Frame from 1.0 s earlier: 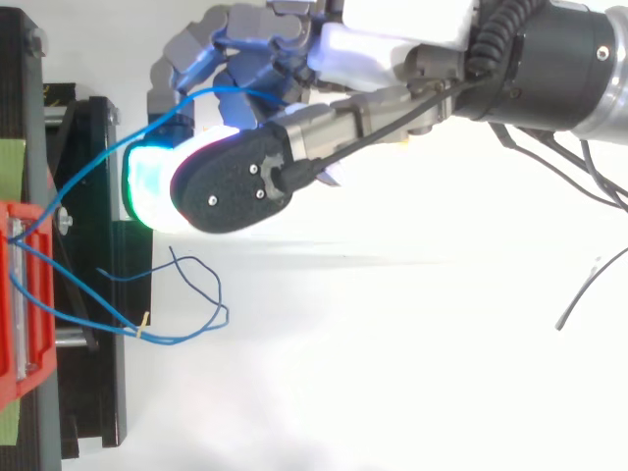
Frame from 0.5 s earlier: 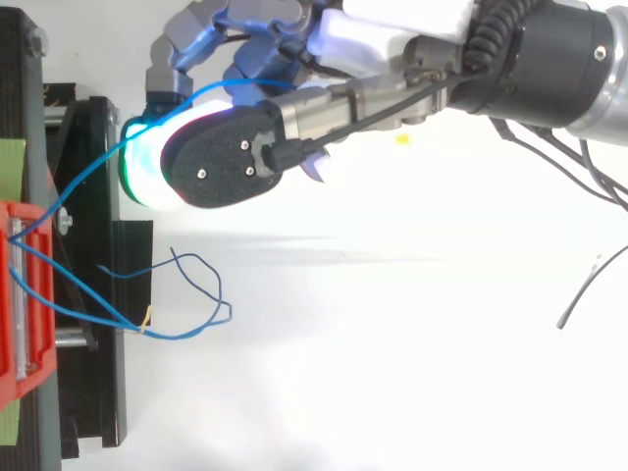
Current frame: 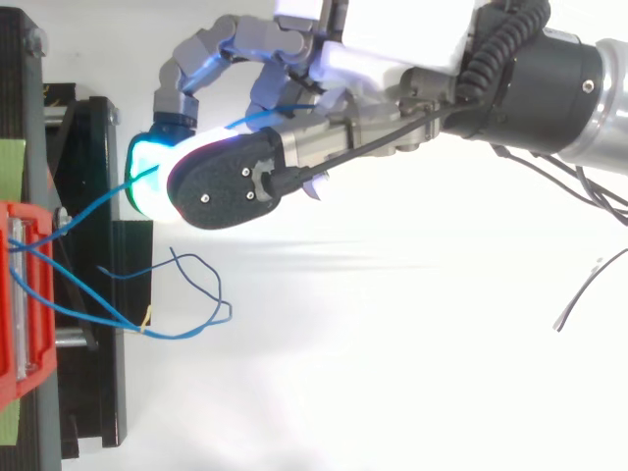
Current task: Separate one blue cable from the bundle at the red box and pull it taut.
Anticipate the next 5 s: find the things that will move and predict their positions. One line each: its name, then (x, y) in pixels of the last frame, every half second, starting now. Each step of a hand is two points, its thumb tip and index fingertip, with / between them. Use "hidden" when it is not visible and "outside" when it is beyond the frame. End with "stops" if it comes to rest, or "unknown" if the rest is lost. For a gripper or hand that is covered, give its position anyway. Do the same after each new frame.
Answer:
blue cable: (157, 169) (152, 146) (154, 127) (156, 131) (159, 146) (159, 190) (161, 235) (169, 282) (182, 304) (196, 327) (226, 331)
tied pair of blue cables: (135, 295) (137, 288) (141, 270) (140, 274) (139, 276) (138, 280) (137, 283) (136, 287) (138, 287) stops
robot hand: (174, 197)/(160, 209) (171, 132)/(165, 174) (184, 107)/(177, 148) (167, 118)/(162, 160) (169, 145)/(159, 168) (168, 198)/(156, 214) (169, 249)/(155, 259) (175, 299)/(162, 305) (196, 327)/(182, 330) (217, 355)/(203, 355) (270, 364)/(254, 355)

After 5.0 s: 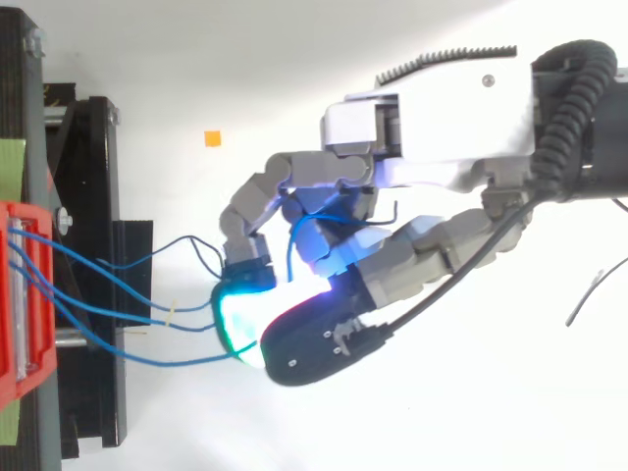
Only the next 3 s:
blue cable: (226, 331) (251, 316) (226, 336) (213, 342) stops
robot hand: (270, 364)/(254, 355) (310, 338)/(298, 331) (276, 354)/(260, 352) (263, 367)/(242, 362) stops

